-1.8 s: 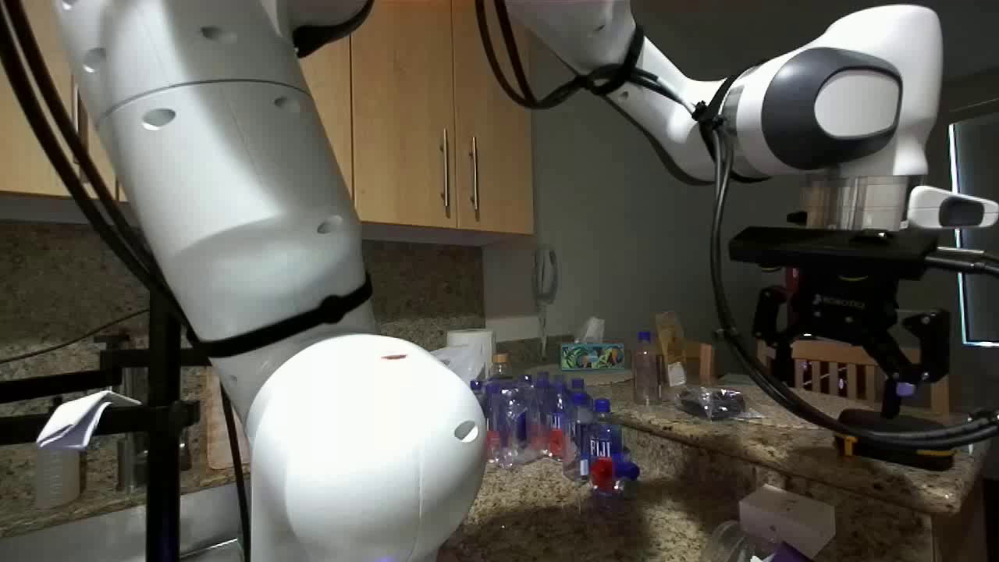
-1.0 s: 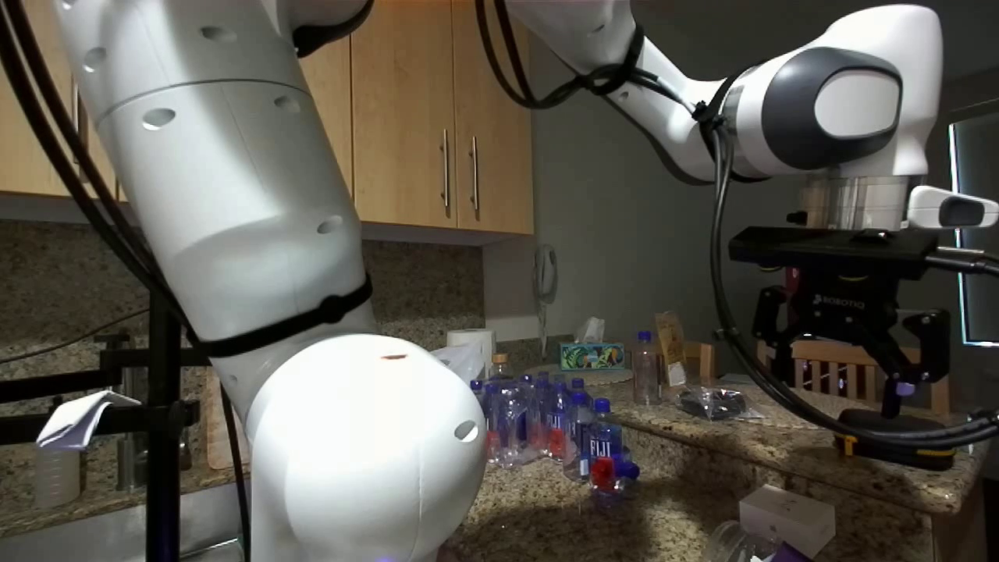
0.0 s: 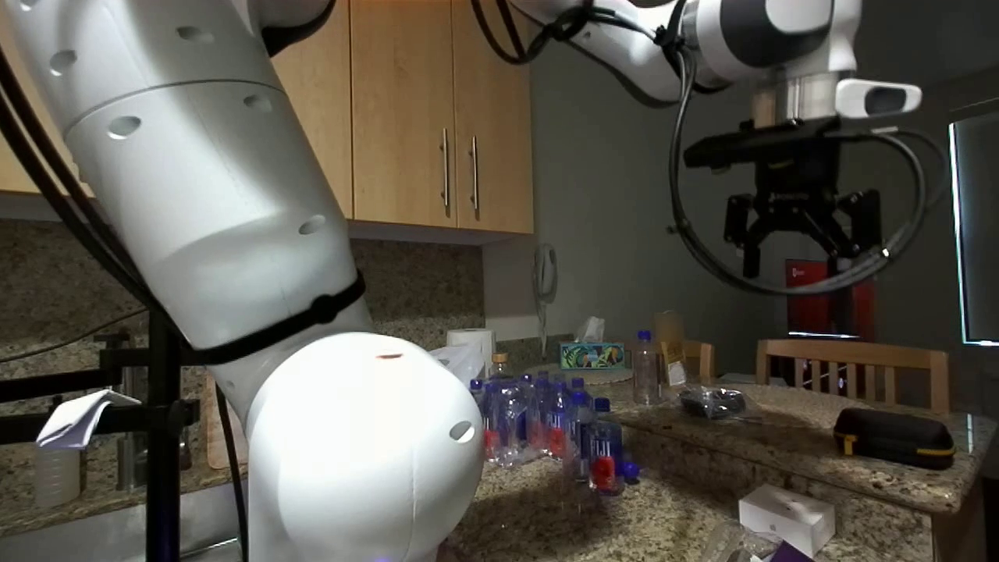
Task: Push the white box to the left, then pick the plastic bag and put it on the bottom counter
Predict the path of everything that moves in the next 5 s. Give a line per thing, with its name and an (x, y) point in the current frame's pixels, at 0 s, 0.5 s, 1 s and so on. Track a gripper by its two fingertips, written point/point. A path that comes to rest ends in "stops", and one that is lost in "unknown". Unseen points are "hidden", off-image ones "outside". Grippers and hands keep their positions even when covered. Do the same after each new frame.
gripper: (833, 293)/(756, 281) (816, 179)/(750, 197) (824, 189)/(758, 206) (874, 305)/(799, 307) (932, 420)/(843, 403) (937, 424)/(849, 406) outside/(868, 523) outside/(872, 545) (899, 549)/(861, 528) (900, 537)/(895, 534) (909, 535)/(902, 532)

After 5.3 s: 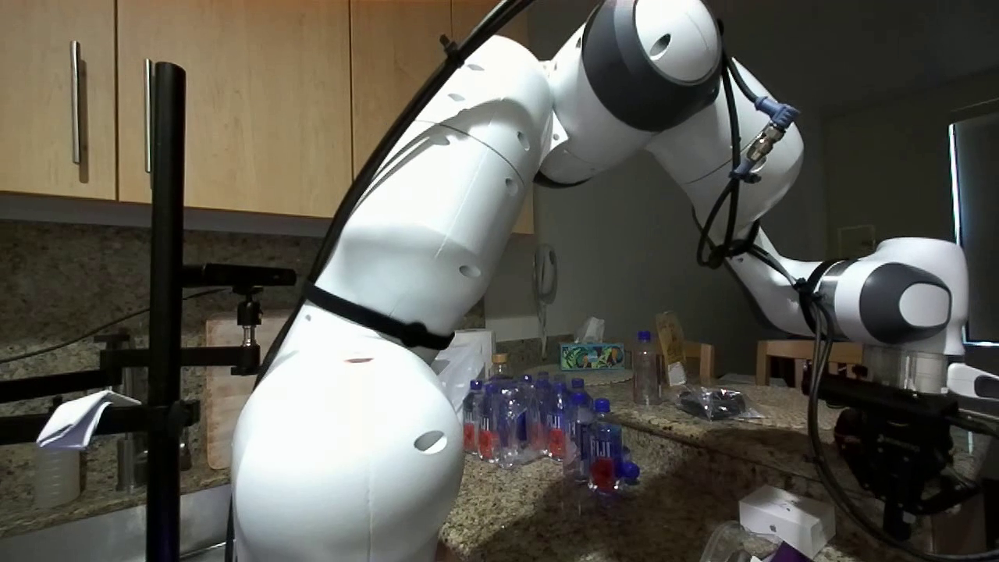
white box: (787, 520) (787, 520) (779, 518) (745, 505) (721, 496) (707, 491) (692, 485) (684, 482) stops
gripper: (901, 539)/(894, 536) outside (833, 548)/(828, 546) (791, 530)/(786, 528) (752, 514)/(748, 512) (719, 498)/(716, 497) (715, 495)/(711, 493) (758, 483)/(755, 482) (753, 434)/(749, 433) (733, 408)/(729, 407) (733, 409)/(729, 408)

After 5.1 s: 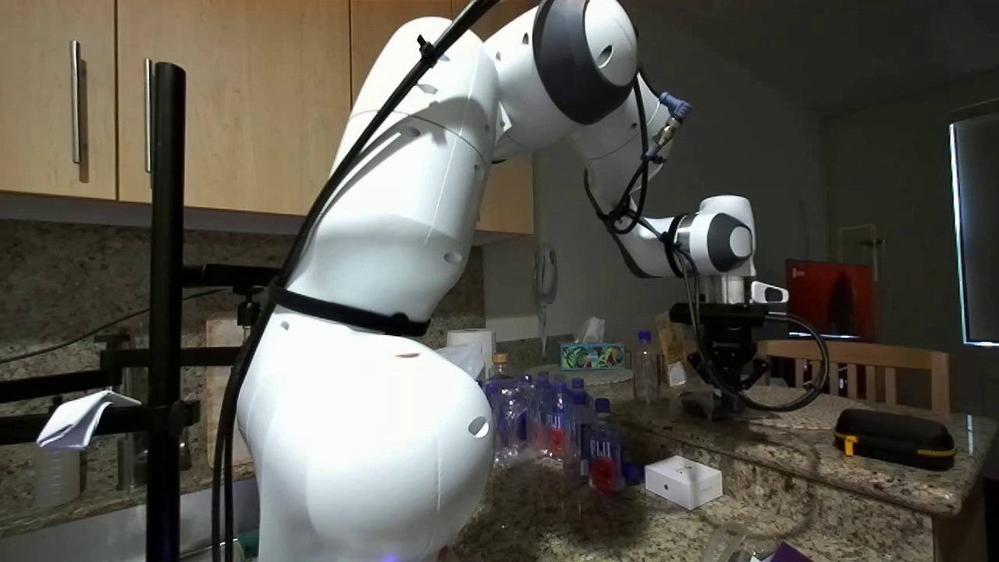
gripper: (732, 412)/(728, 411) (746, 439)/(715, 429) (731, 428)/(690, 407) (713, 381)/(680, 368) (739, 418)/(707, 408) (739, 428)/(711, 420) (739, 431)/(726, 427) (736, 429)/(733, 429) (735, 391)/(732, 390) (743, 379)/(741, 379) (720, 391)/(706, 389)

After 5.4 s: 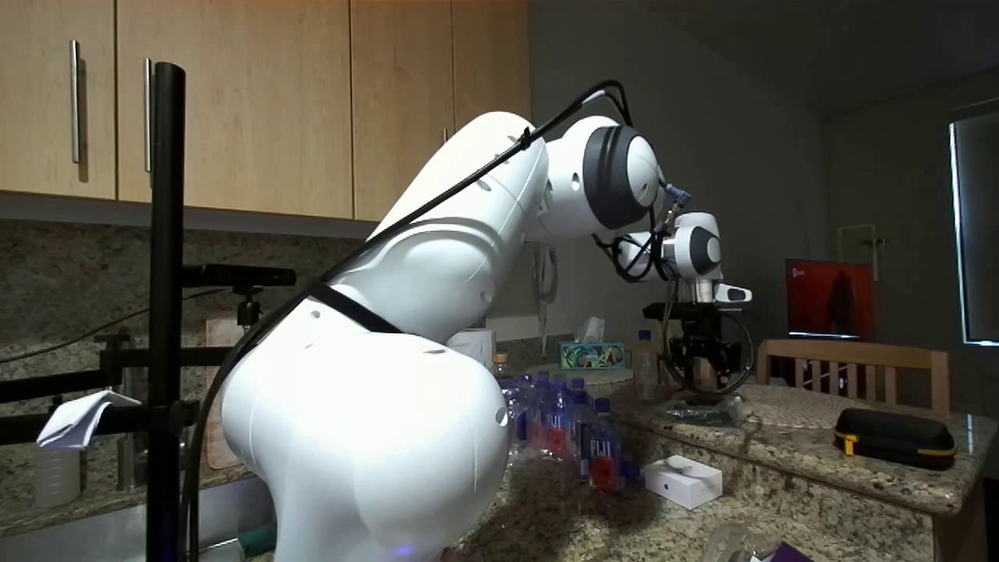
clear plastic bag with black cable: (710, 412) (710, 412) (712, 413) (713, 412) (713, 409) (719, 411) (732, 423) (745, 435) (747, 474) (744, 514) (743, 531)
gripper: (722, 395)/(693, 390) (742, 423)/(703, 412) (744, 431)/(709, 421) (737, 429)/(721, 425) (732, 430)/(729, 429) (729, 402)/(725, 402) (754, 387)/(750, 386) (768, 427)/(764, 426) (761, 445)/(745, 440) (763, 438)/(723, 427) (773, 432)/(722, 418)

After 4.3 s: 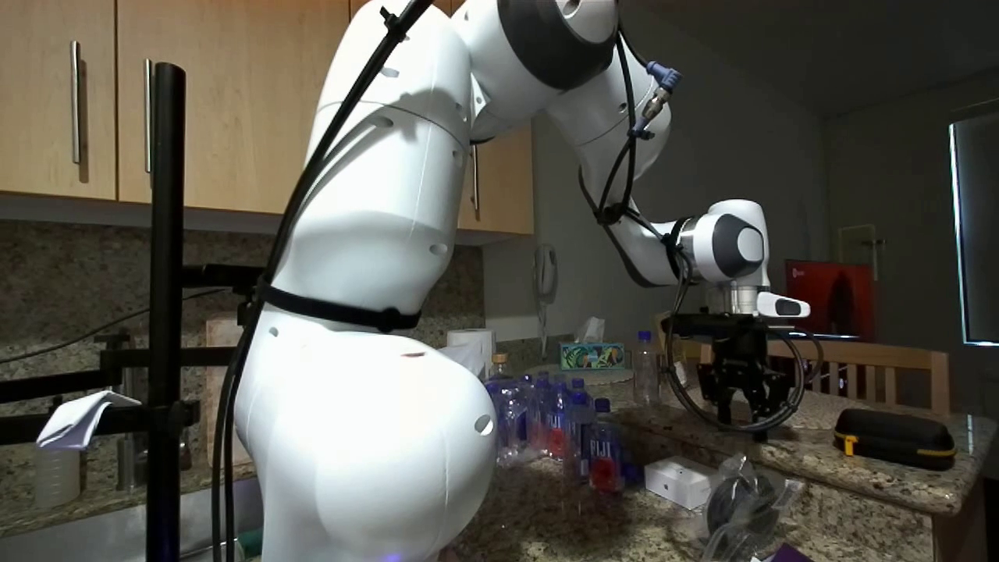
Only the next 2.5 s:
clear plastic bag with black cable: (745, 509) (744, 526) (743, 535) stops
gripper: (760, 441)/(727, 432) (773, 432)/(721, 418) (762, 432)/(709, 419) (729, 362)/(672, 355) (722, 342)/(666, 337) (717, 339)/(662, 335)

